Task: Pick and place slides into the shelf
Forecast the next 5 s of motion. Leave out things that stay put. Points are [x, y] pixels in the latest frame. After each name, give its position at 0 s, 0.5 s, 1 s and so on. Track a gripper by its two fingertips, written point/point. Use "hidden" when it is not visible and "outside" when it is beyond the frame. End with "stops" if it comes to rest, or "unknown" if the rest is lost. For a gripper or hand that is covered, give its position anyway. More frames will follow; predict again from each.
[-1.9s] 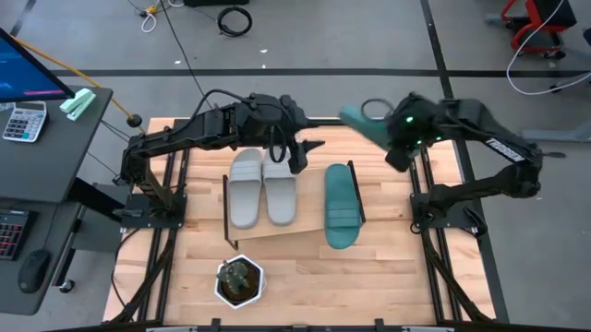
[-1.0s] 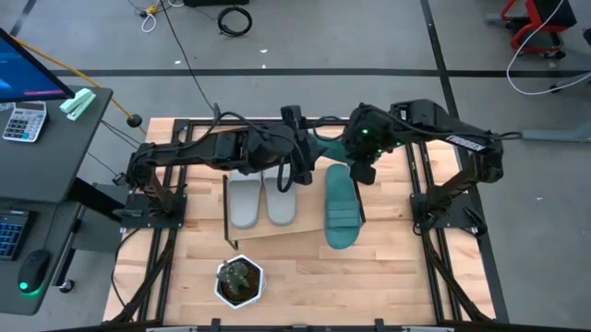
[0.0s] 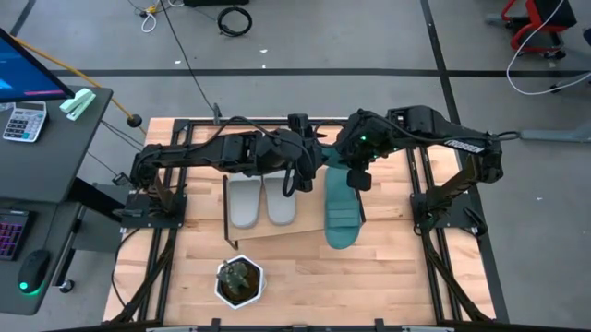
teal slide sandal: [329, 157] [330, 158] [339, 152] [349, 147] [348, 146] [306, 120] [286, 115] [289, 120] [294, 121] [298, 122] [307, 125]
robot's left gripper: [326, 136]/[328, 157] [324, 147]/[325, 161] [325, 148]/[326, 157] [333, 140]/[334, 149] [336, 142]/[337, 150] [275, 114]/[275, 120] [265, 118]/[263, 125] [268, 125]/[266, 133] [274, 121]/[272, 132] [273, 113]/[272, 124] [272, 110]/[270, 125]
robot's right gripper: [338, 166]/[339, 161] [337, 167]/[337, 162] [338, 168]/[338, 156] [360, 152]/[362, 133] [412, 128]/[411, 111] [398, 126]/[398, 110] [340, 113]/[340, 97] [300, 116]/[298, 101] [301, 114]/[300, 111] [317, 111]/[317, 108] [320, 120]/[319, 117]

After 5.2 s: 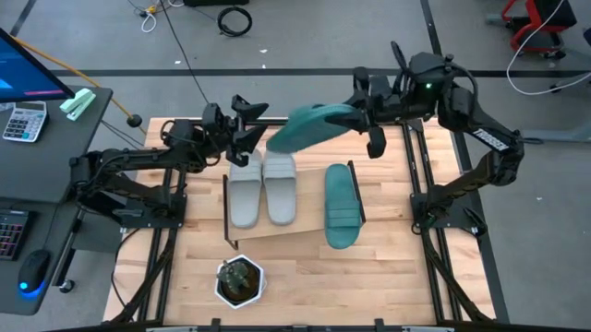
teal slide sandal: [312, 127] [312, 145] [313, 163] [313, 178] [312, 183] [312, 185] [308, 194] [307, 197] [307, 204] stops
robot's left gripper: [269, 106]/[268, 125] [259, 88]/[260, 106] [253, 80]/[258, 92] [263, 98]/[265, 111] [248, 141]/[247, 159] [240, 170]/[237, 187] [235, 194]/[233, 212] [233, 190]/[232, 207] [233, 187]/[233, 205] stops
robot's right gripper: [325, 120]/[325, 117] [333, 126]/[332, 123] [318, 153]/[318, 150] [305, 175]/[305, 172] [306, 181]/[306, 178] [306, 180]/[307, 177] [297, 193]/[298, 191] [299, 202]/[299, 199] [300, 212]/[300, 209] [303, 217]/[303, 214] [302, 226]/[302, 220]

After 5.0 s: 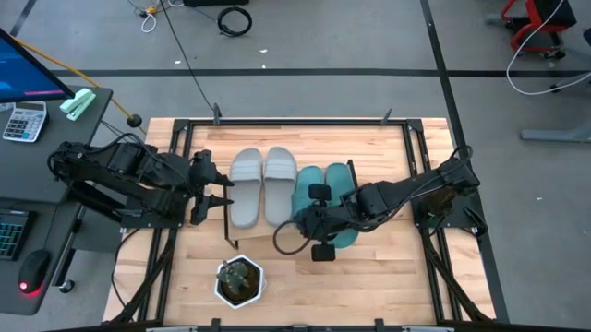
robot's left gripper: [234, 185]/[234, 201] [234, 185]/[234, 201] [234, 185]/[234, 201] [234, 185]/[234, 201] [233, 192]/[232, 208] [243, 186]/[243, 199] [250, 180]/[251, 189] [252, 175]/[253, 179] [241, 169]/[241, 170] [230, 175]/[230, 176] [222, 176]/[222, 176]
robot's right gripper: [302, 226]/[302, 220] [299, 231]/[299, 222] [301, 240]/[301, 228] [302, 243]/[302, 230] [324, 234]/[323, 221] [346, 210]/[346, 197] [370, 203]/[372, 191] [381, 199]/[381, 194] [374, 183]/[374, 183] [369, 172]/[369, 172] [369, 165]/[369, 165]

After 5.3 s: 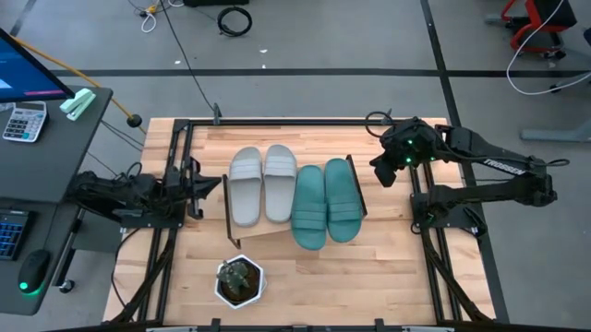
robot's left gripper: [221, 178]/[221, 179] [222, 184]/[222, 184] [226, 187]/[226, 187] stops
robot's right gripper: [370, 164]/[370, 164] [369, 164]/[369, 164] [368, 163]/[368, 163] [368, 163]/[368, 163] [369, 162]/[369, 162] [382, 162]/[382, 162] [374, 163]/[374, 163] [368, 174]/[368, 174] [371, 178]/[371, 178] [373, 182]/[373, 182] [370, 190]/[370, 190]

